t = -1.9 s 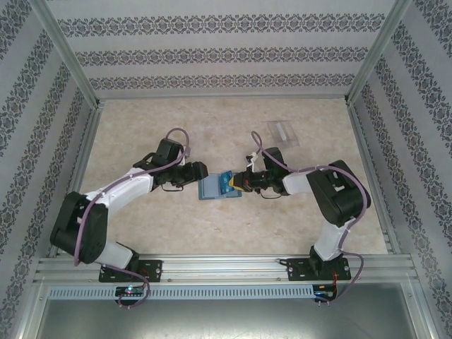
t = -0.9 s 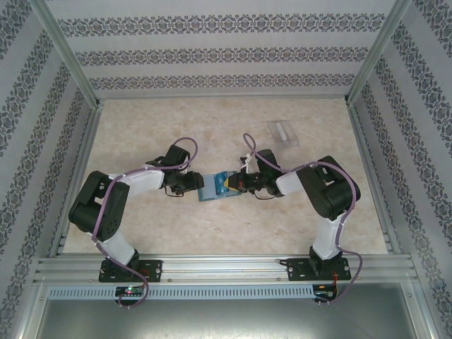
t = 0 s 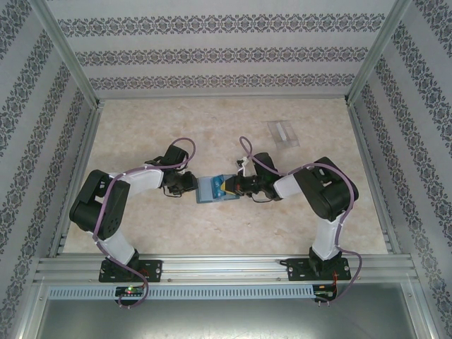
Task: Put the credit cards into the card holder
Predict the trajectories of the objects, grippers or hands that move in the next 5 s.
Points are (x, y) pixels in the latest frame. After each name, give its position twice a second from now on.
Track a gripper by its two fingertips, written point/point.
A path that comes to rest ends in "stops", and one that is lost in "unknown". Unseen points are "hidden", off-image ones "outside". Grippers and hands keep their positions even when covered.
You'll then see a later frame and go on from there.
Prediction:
blue credit card: (219, 186) (214, 188) (215, 189) (210, 189) stops
robot's right gripper: (222, 188)/(222, 188) (215, 190)/(216, 190) (219, 188)/(224, 190) (218, 191)/(218, 192) (214, 192)/(214, 192) (218, 187)/(223, 188) (225, 192)/(234, 194) (226, 196)/(236, 197) (226, 196)/(234, 197) (222, 194)/(229, 194) (212, 192)/(220, 192)

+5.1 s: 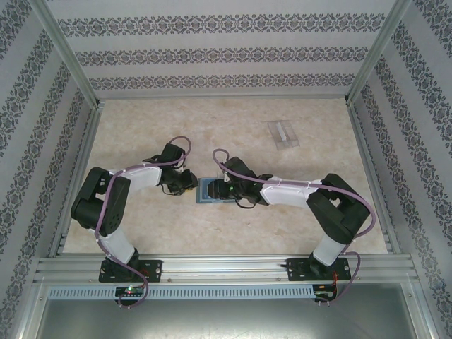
robot's left gripper: (193, 189)/(197, 187) (191, 188)/(198, 182) (185, 186)/(193, 179) (187, 183)/(197, 177) (180, 183)/(190, 176) (182, 186)/(193, 180) (181, 186)/(192, 180) (179, 186)/(190, 181) stops
robot's right gripper: (210, 191)/(218, 191) (199, 188)/(207, 188) (200, 187)/(207, 188) (203, 179)/(210, 179) (201, 186)/(209, 185) (241, 142)/(252, 142) (274, 128)/(291, 127) (277, 130)/(293, 128) (282, 129)/(297, 127) (285, 129)/(297, 127) (286, 127)/(292, 126)

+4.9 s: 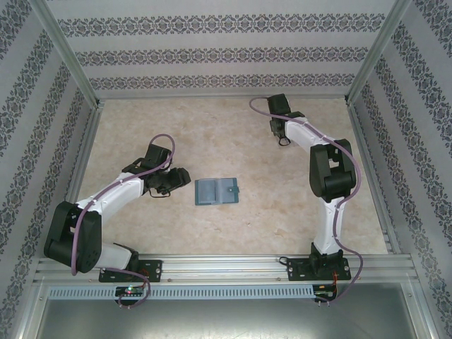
blue credit card: hidden hidden hidden hidden hidden (275, 135) (247, 154) (224, 161) (219, 164) stops
robot's left gripper: (176, 186)/(188, 181) (177, 188)/(188, 183) (177, 190)/(188, 185) (179, 191)/(190, 186) (185, 180)/(196, 175) (206, 171)/(218, 164) (214, 174)/(227, 165) (217, 172)/(226, 164) (223, 167)/(223, 167) stops
robot's right gripper: (286, 127)/(293, 126) (288, 127)/(289, 127) (288, 127)/(288, 127) (287, 124)/(287, 124) (290, 119)/(290, 119) (281, 134)/(281, 134) (252, 153)/(252, 153) (232, 158)/(232, 158) (227, 164)/(227, 164) stops

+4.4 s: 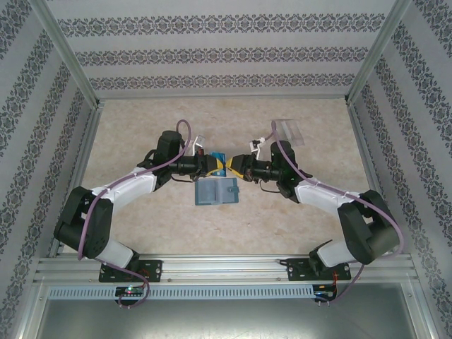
teal card holder: (217, 191) (217, 191) (217, 191) (217, 191) (217, 191) (217, 191) (215, 191) (212, 191) (209, 191) (207, 191) (202, 192)
blue credit card: (218, 164) (218, 163) (219, 162) (219, 162) (222, 175) (224, 187) (221, 191) (217, 190) (214, 189) (212, 188) (207, 189)
robot's left gripper: (222, 167)/(223, 167) (223, 166)/(223, 165) (224, 165)/(224, 165) (224, 165)/(224, 165) (211, 168)/(219, 159) (183, 188)/(199, 181) (186, 196)/(200, 191) (187, 196)/(197, 193) (187, 196)/(196, 193) (186, 195)/(199, 190) (176, 193)/(191, 187)
robot's right gripper: (227, 164)/(229, 168) (227, 165)/(227, 168) (226, 165)/(226, 167) (224, 169)/(224, 171) (225, 176)/(225, 176) (229, 194)/(229, 194) (226, 197)/(226, 197) (223, 194)/(223, 194) (219, 195)/(219, 195) (217, 192)/(217, 192) (213, 196)/(213, 196)

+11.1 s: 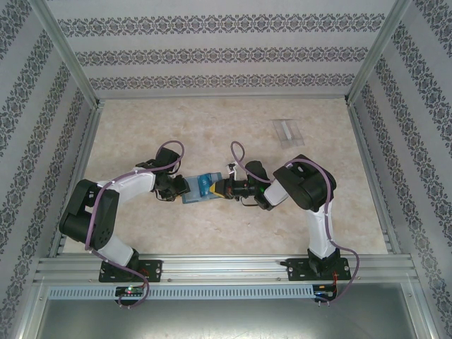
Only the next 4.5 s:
blue credit card: (205, 185) (204, 187) (202, 187) (198, 189) (197, 190) (198, 191) (197, 191) (195, 191) stops
robot's right gripper: (211, 190)/(211, 190) (210, 192)/(210, 192) (207, 193)/(207, 193) (200, 195)/(200, 195) (202, 195)/(207, 198) (202, 194)/(208, 196) (201, 192)/(207, 193) (202, 192)/(202, 192) (200, 193)/(200, 193) (201, 189)/(207, 189)

